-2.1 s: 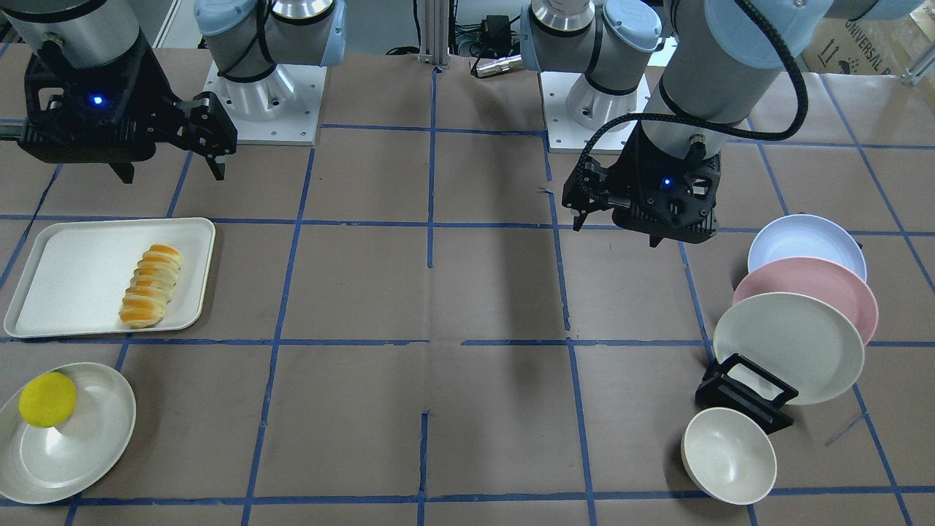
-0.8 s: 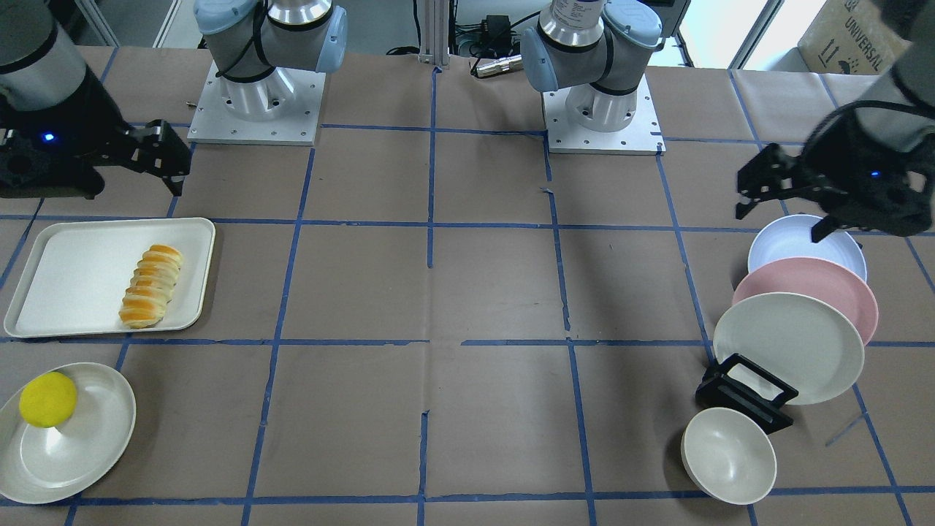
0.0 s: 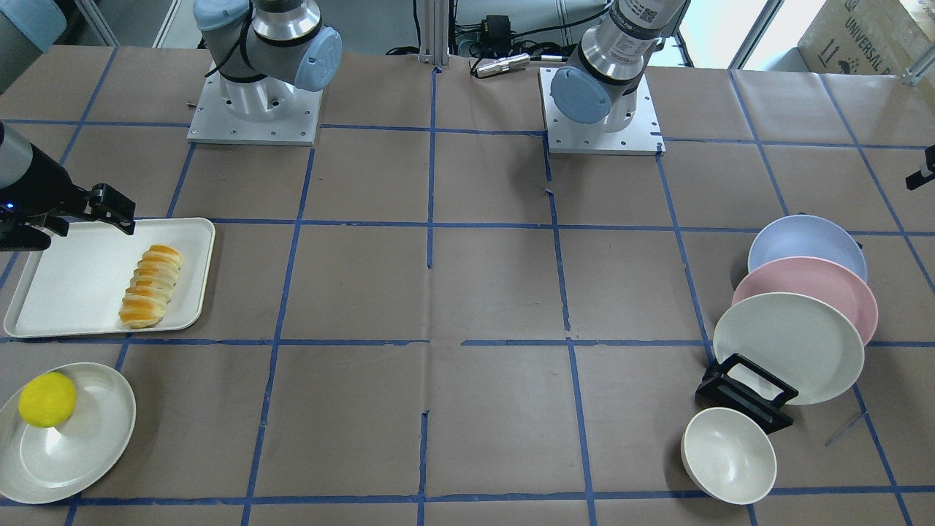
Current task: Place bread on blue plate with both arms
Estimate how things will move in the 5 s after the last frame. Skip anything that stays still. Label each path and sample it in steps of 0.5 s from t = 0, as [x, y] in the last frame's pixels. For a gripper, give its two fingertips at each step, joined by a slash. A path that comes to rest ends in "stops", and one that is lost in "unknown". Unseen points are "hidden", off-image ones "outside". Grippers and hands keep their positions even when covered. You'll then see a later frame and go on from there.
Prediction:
bread loaf: [150, 285] [150, 285] [150, 285] [150, 285] [150, 285] [150, 285] [150, 284] [146, 279] [143, 274] [145, 253] [168, 226]
blue plate: [806, 262] [806, 262] [806, 262] [806, 262] [806, 262] [806, 262] [809, 259] [823, 242] [837, 226] [855, 181] [808, 172]
robot's left gripper: outside/[910, 187] outside/[908, 239] [913, 290]/[878, 268] [885, 304]/[853, 284] [872, 302]/[843, 283] [866, 298]/[840, 281] [853, 290]/[852, 289] [864, 285]/[862, 285] [882, 258]/[881, 257] [912, 204]/[910, 203] [912, 158]/[910, 156]
robot's right gripper: [130, 230]/[69, 231] [137, 246]/[78, 245] [142, 267]/[85, 265] [141, 291]/[87, 288] [160, 286]/[109, 281] [173, 285]/[123, 280] [175, 295]/[129, 291] [163, 296]/[144, 294] [150, 291]/[143, 291] [149, 266]/[141, 266] [164, 236]/[155, 235]

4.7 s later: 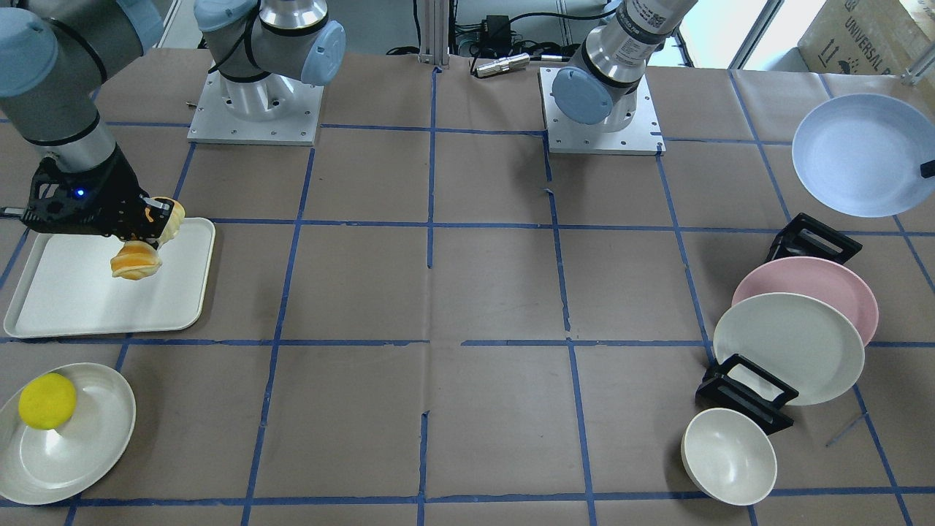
bread loaf: [148, 240] [185, 216] [222, 192] [259, 191] [296, 213] [316, 231] [332, 249] [356, 265] [393, 274] [430, 284] [450, 289]
blue plate: [865, 155] [763, 185] [660, 216] [561, 244] [465, 269] [452, 280] [456, 287] stops
robot's left gripper: [923, 176]/[921, 175] [878, 164]/[875, 163] [747, 211]/[745, 210] [614, 266]/[612, 265] [516, 275]/[514, 275] [498, 274]/[496, 274] [508, 275]/[489, 274] [560, 295]/[511, 287] [637, 286]/[583, 276] [685, 227]/[622, 221] [692, 185]/[629, 190]
robot's right gripper: [154, 252]/[145, 251] [174, 221]/[165, 221] [210, 194]/[202, 194] [268, 194]/[261, 195] [303, 217]/[295, 218] [314, 227]/[306, 228] [330, 247]/[323, 248] [367, 266]/[360, 267] [429, 276]/[422, 277] [440, 283]/[434, 284] [453, 290]/[447, 292]

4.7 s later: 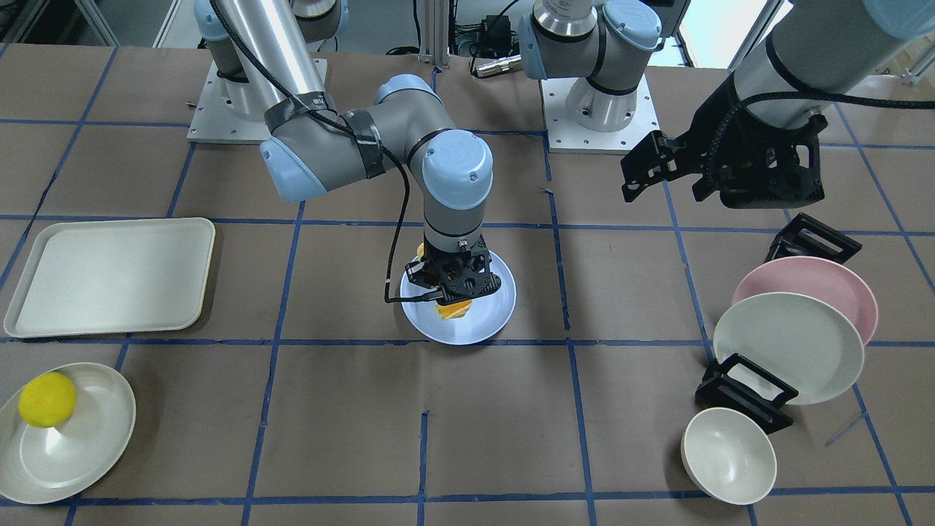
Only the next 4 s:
bread loaf: [447, 288] [453, 290] [459, 292] stops
robot's left gripper: [691, 197]/[627, 197] [695, 184]/[633, 191] [701, 178]/[638, 187] [695, 175]/[631, 180] [666, 176]/[603, 178] [668, 183]/[603, 189] [663, 176]/[599, 183] [668, 180]/[605, 186] [670, 186]/[606, 192]
robot's right gripper: [448, 287]/[442, 288] [453, 291]/[448, 292] [468, 286]/[433, 295] [473, 282]/[422, 294] [412, 271]/[348, 279] [283, 241]/[203, 248] [245, 207]/[160, 215] [249, 200]/[166, 207] [247, 199]/[166, 205]

